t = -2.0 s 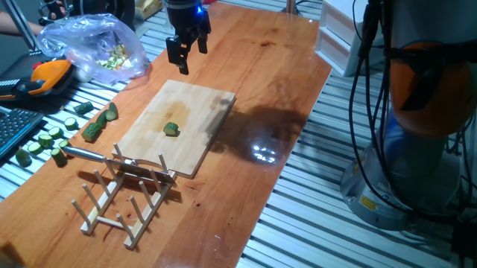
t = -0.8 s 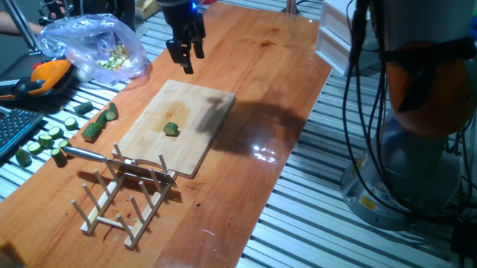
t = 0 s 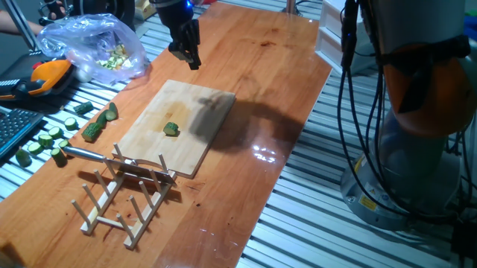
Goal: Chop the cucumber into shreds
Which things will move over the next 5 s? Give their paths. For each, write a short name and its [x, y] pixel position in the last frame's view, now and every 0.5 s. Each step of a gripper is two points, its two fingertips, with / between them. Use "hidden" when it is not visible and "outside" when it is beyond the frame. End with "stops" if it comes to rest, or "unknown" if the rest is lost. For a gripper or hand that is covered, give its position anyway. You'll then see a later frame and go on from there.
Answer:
gripper: [194, 68]/[195, 66] [195, 67]/[195, 67] [194, 67]/[194, 67] [194, 67]/[194, 67] [190, 68]/[190, 68] [164, 70]/[164, 70] [159, 90]/[159, 90] [145, 107]/[145, 107] [130, 122]/[130, 122] [121, 131]/[121, 131] [114, 143]/[115, 140]

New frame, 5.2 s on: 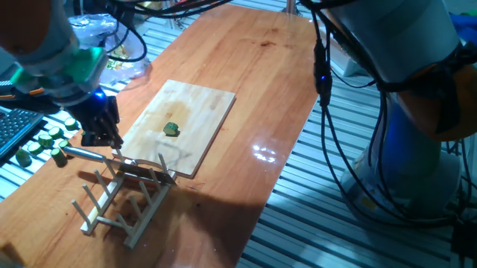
gripper: [116, 144]/[117, 141] [117, 158]/[121, 148] [118, 162]/[122, 151] [121, 167]/[125, 156] [126, 170]/[130, 160] [129, 170]/[131, 165] [130, 166]/[130, 165] [123, 157]/[123, 156] [118, 151]/[118, 150] [123, 160]/[124, 159] [127, 161]/[128, 160]

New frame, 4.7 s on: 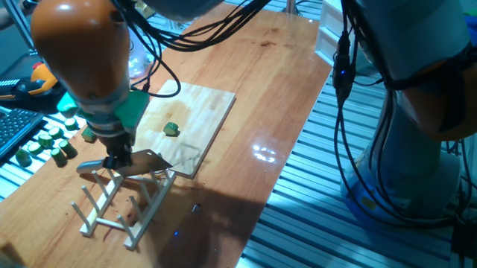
steel cleaver: [128, 164] [130, 165] [132, 166] [133, 167] [134, 168] [134, 167] [134, 163] [134, 160] [131, 151] [131, 136] [138, 116]
gripper: [125, 161]/[126, 160] [129, 162]/[129, 161] [128, 163]/[131, 158] [125, 168]/[130, 158] [125, 170]/[130, 161] [128, 168]/[130, 165] [130, 165]/[130, 164] [130, 158]/[130, 158] [127, 152]/[128, 152] [120, 133]/[121, 132] [129, 109]/[130, 109]

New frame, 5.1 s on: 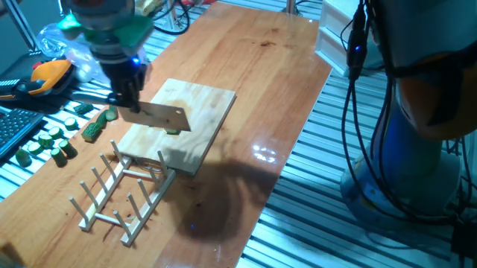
steel cleaver: [139, 112] [148, 111] [149, 117] [151, 119] [154, 118] [157, 114] [159, 108] [160, 105] [160, 106] [162, 108] [165, 111]
gripper: [133, 108]/[134, 108] [144, 109]/[144, 108] [146, 116]/[146, 115] [146, 118]/[146, 118] [146, 118]/[147, 117] [154, 114]/[154, 114] [157, 103]/[157, 102] [155, 107]/[155, 106] [157, 105]/[157, 104] [160, 107]/[160, 106] [163, 112]/[163, 112]

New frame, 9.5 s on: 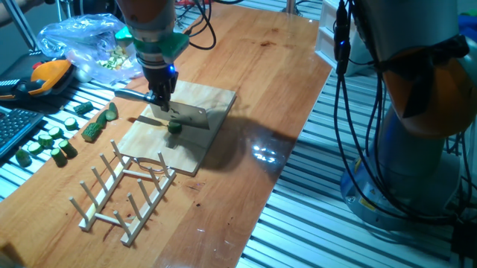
steel cleaver: [167, 109] [167, 111] [168, 112] [169, 118] [169, 119] [169, 113] [168, 108] [168, 108] [169, 111] [170, 113] [171, 117]
gripper: [163, 109]/[164, 109] [164, 110]/[164, 110] [164, 111]/[165, 111] [166, 116]/[166, 116] [167, 119]/[167, 119] [166, 111]/[166, 111] [164, 108]/[164, 108] [165, 109]/[165, 108] [166, 110]/[167, 110] [168, 113]/[169, 113] [169, 117]/[170, 116]

